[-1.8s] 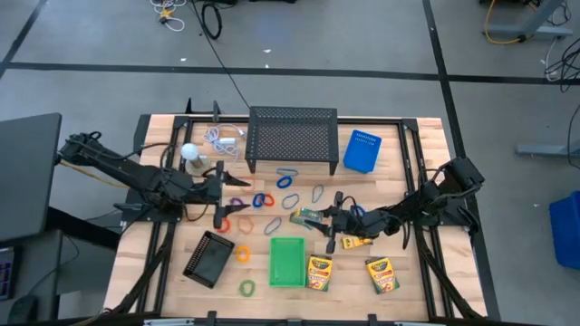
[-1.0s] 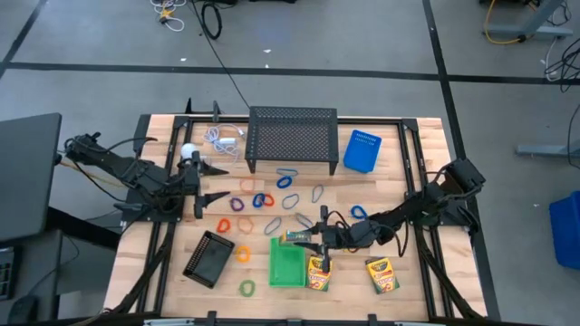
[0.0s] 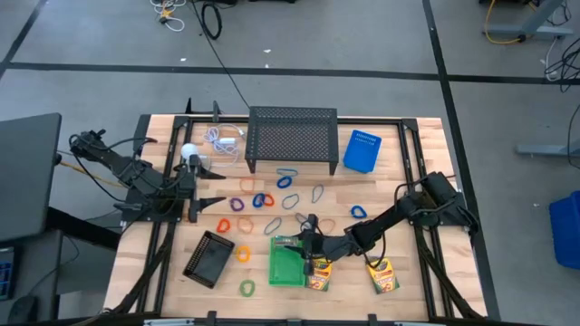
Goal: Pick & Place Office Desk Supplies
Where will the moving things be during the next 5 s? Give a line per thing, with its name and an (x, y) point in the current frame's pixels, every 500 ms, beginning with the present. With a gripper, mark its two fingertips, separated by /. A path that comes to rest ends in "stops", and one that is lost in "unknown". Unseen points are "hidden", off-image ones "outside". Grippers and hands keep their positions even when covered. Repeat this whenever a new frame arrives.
robot's right gripper: (285, 246)/(285, 239) (285, 244)/(286, 238) (286, 242)/(287, 236) (286, 246)/(287, 237) (285, 245)/(287, 236) (283, 250)/(286, 234) (294, 238)/(299, 221) (310, 241)/(315, 225) (323, 249)/(328, 235) (346, 257)/(349, 248) (372, 274)/(375, 269)

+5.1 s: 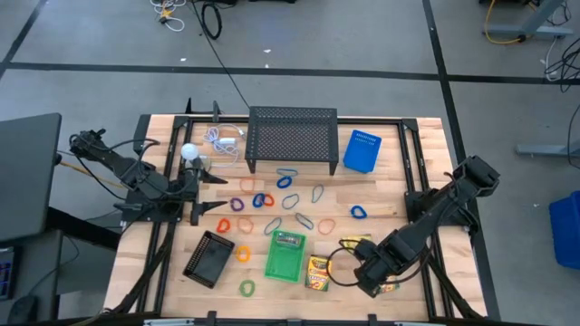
yellow crayon box: (382, 275) hidden (382, 275) (380, 272) (374, 264) (367, 254) (359, 248) stops
yellow glue stick: (357, 241) (357, 241) (357, 241) (357, 241) (353, 237) (346, 232) (341, 228) stops
robot's right gripper: (376, 278)/(379, 274) (373, 288)/(373, 288) (391, 301)/(391, 301) (394, 301)/(394, 301) (392, 271)/(392, 271) (382, 240)/(382, 240) (367, 222)/(367, 221) (346, 240)/(350, 235) (338, 261)/(345, 250) (339, 264)/(344, 256) (334, 271)/(339, 262)

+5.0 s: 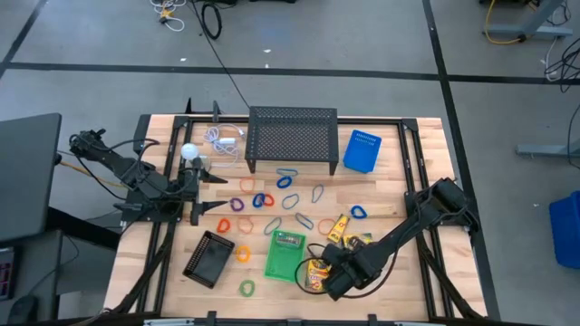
yellow crayon box: (360, 250) (360, 250) (360, 248) (363, 243) (364, 239) (365, 238) (366, 237) (368, 237) hidden hidden (355, 245)
robot's right gripper: (334, 271)/(339, 262) (343, 270)/(347, 264) (336, 270)/(342, 258) (342, 261)/(348, 249) (345, 251)/(350, 243) (356, 252)/(359, 246) (364, 242)/(369, 227) (366, 239)/(369, 222) (352, 253)/(356, 235) (349, 260)/(354, 244) (352, 266)/(356, 248)

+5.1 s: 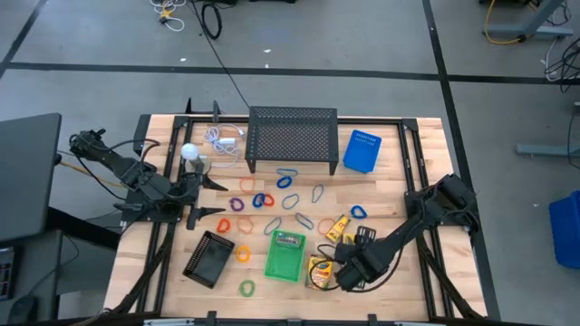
yellow crayon box: (355, 245) (354, 242) (352, 242) (352, 241) (353, 240) (350, 238) (342, 236) stops
robot's right gripper: (354, 262)/(359, 245) (355, 251)/(359, 240) (357, 247)/(357, 246) (357, 247)/(357, 246) (357, 248)/(357, 248) (350, 246)/(351, 246) (339, 246)/(339, 245) (342, 247)/(343, 246) stops

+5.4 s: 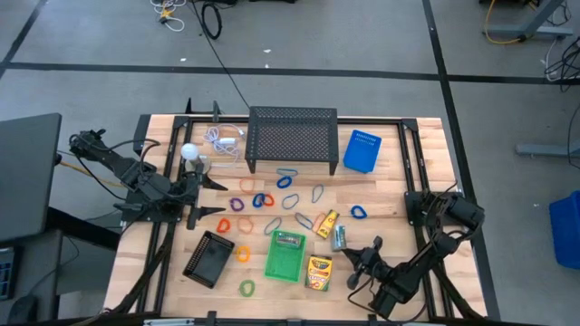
robot's right gripper: (342, 250)/(342, 249) (340, 250)/(340, 250) (340, 250)/(340, 250) (341, 251)/(341, 251) (341, 252)/(341, 252) (341, 259)/(345, 254) (335, 273)/(343, 261) (333, 274)/(339, 263) (336, 287)/(341, 278) (338, 293)/(344, 285) (330, 275)/(336, 267)

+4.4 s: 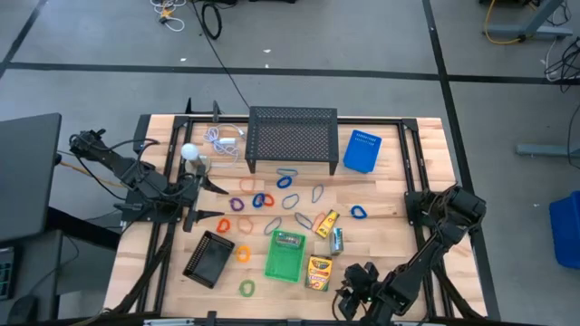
robot's right gripper: (337, 292)/(343, 284) (332, 277)/(338, 269) (330, 272)/(337, 264) (335, 268)/(343, 262) (327, 267)/(336, 260) (329, 265)/(338, 260) (333, 274)/(342, 268) (333, 273)/(348, 263) (327, 264)/(342, 253) (327, 257)/(341, 248) (327, 245)/(341, 238)

